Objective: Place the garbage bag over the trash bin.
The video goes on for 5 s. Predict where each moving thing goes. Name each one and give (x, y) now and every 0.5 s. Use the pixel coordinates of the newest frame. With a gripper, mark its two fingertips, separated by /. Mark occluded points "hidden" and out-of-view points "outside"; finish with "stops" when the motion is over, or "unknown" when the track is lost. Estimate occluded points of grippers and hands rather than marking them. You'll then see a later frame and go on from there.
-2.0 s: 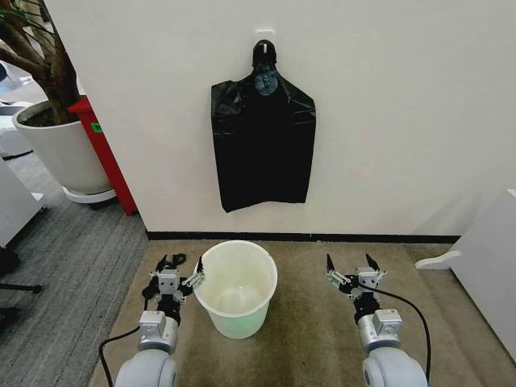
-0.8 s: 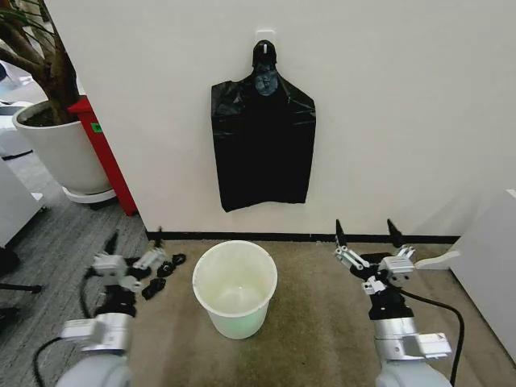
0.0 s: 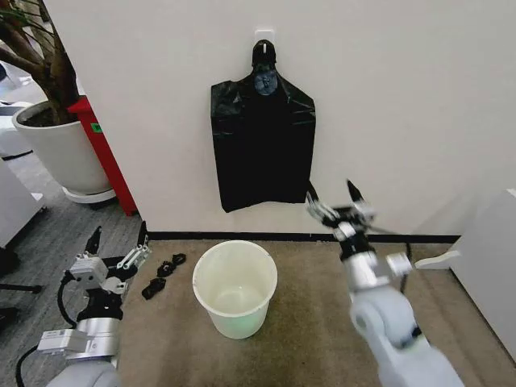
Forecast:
black garbage bag: (263, 139) (263, 139) (263, 139) (263, 139) (263, 139) (258, 139) (257, 139) (261, 140) (259, 149) (257, 155) (256, 157)
robot's left gripper: (100, 229)/(142, 224) (102, 236)/(142, 231) (102, 236)/(142, 231) (101, 238)/(141, 233) (101, 239)/(140, 234) (101, 241)/(140, 235) (100, 241)/(139, 235) (101, 242)/(140, 236) stops
robot's right gripper: (345, 178)/(311, 179) (300, 111)/(268, 107) (275, 74)/(243, 64) (276, 77)/(247, 69) (280, 80)/(251, 73) (273, 76)/(256, 72) (267, 77)/(267, 76) (264, 68)/(264, 68) (257, 97)/(257, 97) (257, 110)/(257, 110) (257, 104)/(257, 104)

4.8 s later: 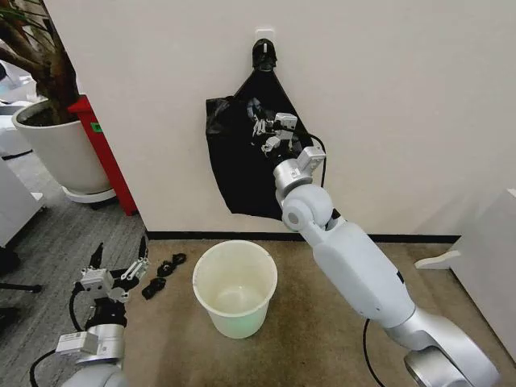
black garbage bag: (256, 156) (254, 160) (252, 159) (249, 153) (244, 150) (232, 149) (207, 162) (187, 190) (187, 200) (194, 203) (208, 204)
robot's right gripper: (257, 106)/(257, 106) (259, 103)/(259, 102) (260, 100)/(260, 100) (258, 91)/(257, 91) (251, 93)/(251, 93) (243, 89)/(243, 89) (225, 94)/(224, 94) (202, 121)/(202, 121) (192, 134)/(191, 134) (212, 143)/(212, 143) (223, 153)/(223, 153)

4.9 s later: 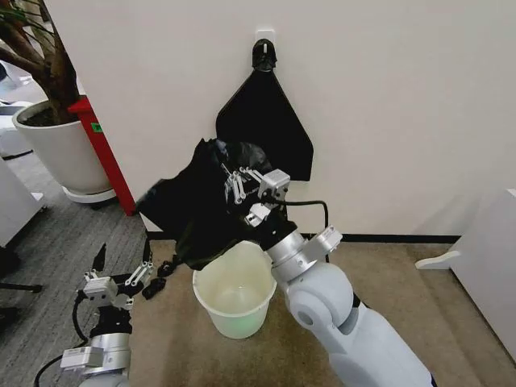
black garbage bag: (210, 202) (200, 216) (189, 230) (179, 244) (200, 254) (209, 263) (224, 273) (232, 275) stops
robot's left gripper: (105, 247)/(145, 241) (105, 246)/(145, 241) (104, 246)/(144, 240) (103, 246)/(143, 241) (103, 243)/(143, 238) (101, 233)/(141, 228) (102, 227)/(141, 222) (151, 237)/(181, 238) (173, 249)/(200, 252) (172, 246)/(197, 248) (172, 250)/(196, 251)
robot's right gripper: (222, 149)/(222, 149) (217, 163)/(217, 163) (184, 179)/(184, 179) (168, 199)/(168, 200) (195, 212)/(195, 212) (208, 223)/(208, 223) (220, 236)/(220, 237) (220, 241)/(220, 241) (210, 242)/(210, 242) (209, 248)/(209, 248) (210, 247)/(209, 247)

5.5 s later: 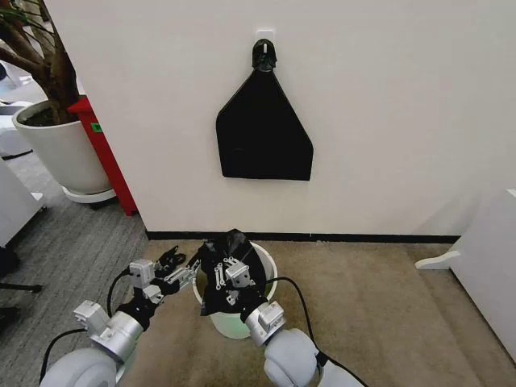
black garbage bag: (231, 273) (228, 273) (226, 273) (222, 270) (217, 267) (213, 266) (215, 268) (217, 270) (221, 274) (226, 278) (230, 284)
robot's left gripper: (176, 249)/(199, 251) (182, 252)/(204, 255) (191, 255)/(202, 257) (196, 258)/(197, 258) (185, 246)/(185, 246) (174, 245)/(175, 245) (165, 247)/(165, 247) (158, 252)/(158, 251) (154, 259)/(154, 258) (163, 265)/(163, 265) (165, 284)/(165, 284)
robot's right gripper: (210, 247)/(210, 247) (206, 249)/(206, 249) (204, 251)/(204, 251) (205, 250)/(205, 250) (210, 256)/(209, 256) (223, 259)/(223, 259) (243, 267)/(243, 267) (263, 272)/(263, 272) (282, 276)/(282, 276) (287, 277)/(287, 277) (288, 296)/(288, 296)

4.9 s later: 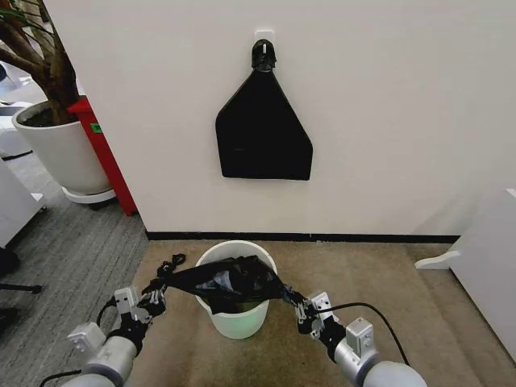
black garbage bag: (230, 282) (232, 291) (231, 290) (232, 293) (232, 300) (230, 301) (227, 293) (226, 288) (227, 287) (228, 289) (231, 292)
robot's left gripper: (165, 280)/(165, 280) (163, 293)/(163, 293) (168, 283)/(168, 283) (172, 291)/(172, 291) (164, 300)/(164, 300) (157, 297)/(157, 297) (150, 291)/(150, 291) (149, 286)/(149, 286) (155, 277)/(155, 277) (152, 274)/(152, 274) (138, 279)/(155, 275)
robot's right gripper: (288, 292)/(288, 293) (289, 317)/(289, 317) (285, 302)/(285, 302) (282, 307)/(282, 307) (285, 333)/(285, 333) (288, 323)/(287, 323) (291, 310)/(291, 310) (296, 307)/(295, 307) (292, 297)/(292, 297) (292, 293)/(290, 294) (302, 301)/(284, 311)

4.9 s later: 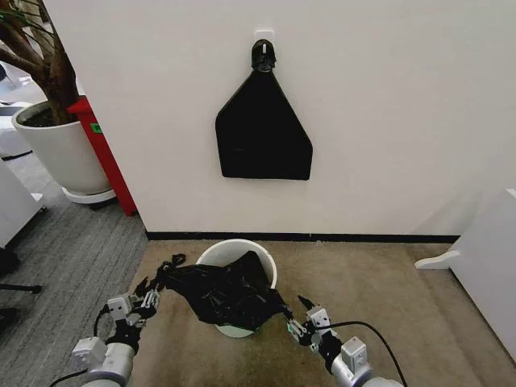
black garbage bag: (231, 292) (232, 295) (232, 295) (232, 295) (232, 295) (232, 295) (232, 295) (232, 294) (232, 290) (230, 281) (227, 277)
robot's left gripper: (143, 280)/(156, 276) (130, 280)/(160, 272) (125, 272)/(159, 263) (121, 271)/(154, 260) (125, 274)/(158, 263) (124, 274)/(158, 263) (126, 275)/(159, 264) (127, 276)/(159, 264) (127, 277)/(160, 266) (128, 280)/(160, 268) (132, 285)/(164, 275)
robot's right gripper: (298, 298)/(284, 305) (310, 309)/(281, 328) (286, 286)/(256, 316) (262, 295)/(245, 330) (248, 294)/(237, 329) (237, 292)/(230, 325) (229, 301)/(225, 322) (228, 308)/(227, 312) (228, 297)/(228, 297) (233, 282)/(233, 282) (234, 273)/(234, 273)

